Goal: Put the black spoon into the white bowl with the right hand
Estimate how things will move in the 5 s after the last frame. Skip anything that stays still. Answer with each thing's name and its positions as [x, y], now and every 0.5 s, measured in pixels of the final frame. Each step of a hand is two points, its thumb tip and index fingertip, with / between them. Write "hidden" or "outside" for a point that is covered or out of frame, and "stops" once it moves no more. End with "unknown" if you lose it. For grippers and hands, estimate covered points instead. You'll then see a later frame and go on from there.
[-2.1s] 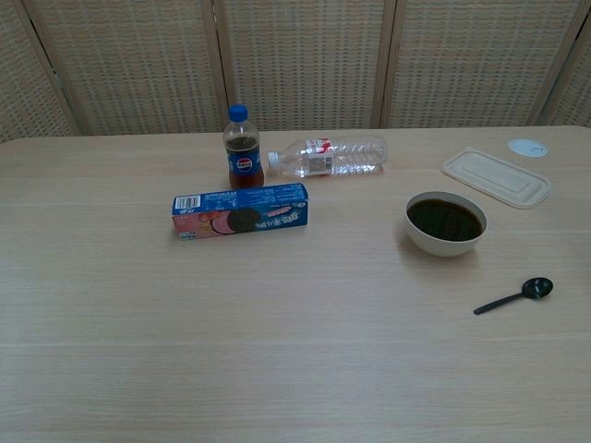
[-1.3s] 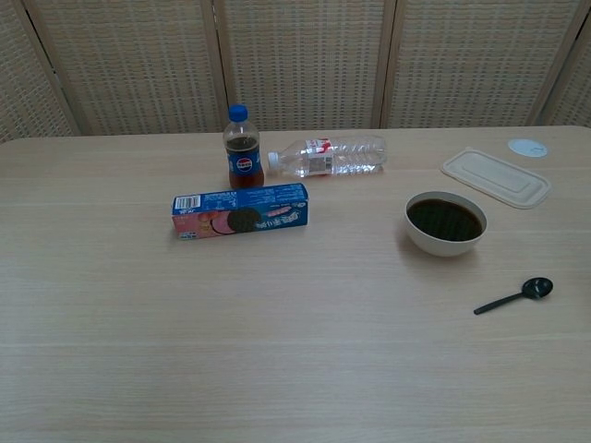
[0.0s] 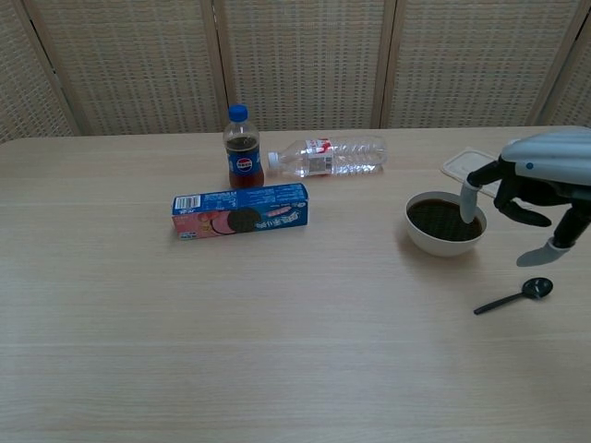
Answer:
black plastic spoon: [519, 295] [519, 295] [519, 295] [519, 295] [519, 295] [519, 295] [519, 295] [518, 295] [505, 290] [507, 279] [506, 254]
right robot hand: [518, 263]/[467, 221] [510, 274]/[480, 245] [497, 281]/[479, 263] [488, 297]/[473, 282] [483, 308]/[469, 295] [483, 311]/[470, 300] [483, 313]/[473, 304] [483, 314]/[475, 307] [483, 312]/[478, 308] [491, 302]/[486, 303] [489, 271]/[483, 273]

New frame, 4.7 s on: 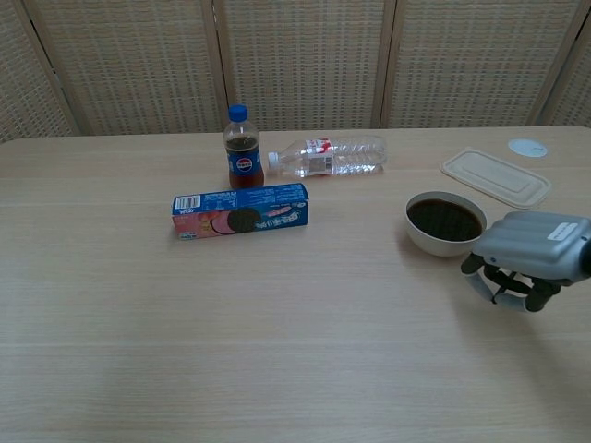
black plastic spoon: [513, 275] [502, 240] [476, 210] [422, 203] [410, 212] [429, 219] [419, 218] [427, 215] [424, 213] [428, 205] [440, 212]
right robot hand: [496, 297]/[491, 299] [484, 253]/[477, 255] [458, 211]/[450, 215] [401, 190]/[393, 193] [385, 196]/[379, 198] [406, 205]/[401, 207] [396, 203]/[391, 205] [405, 198]/[399, 201] [401, 196]/[396, 199] [404, 188]/[398, 190] [418, 196]/[412, 199]

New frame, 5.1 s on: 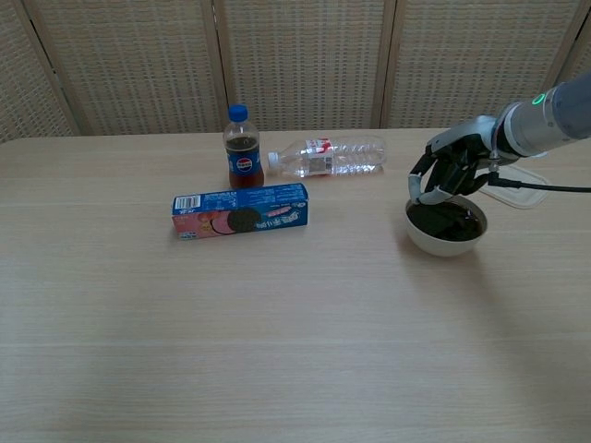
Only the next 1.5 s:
black plastic spoon: [441, 215] [428, 217] [435, 222] [438, 226]
right robot hand: [420, 198]/[415, 202] [406, 201]/[400, 203] [414, 204]/[398, 190] [437, 152]/[422, 126]

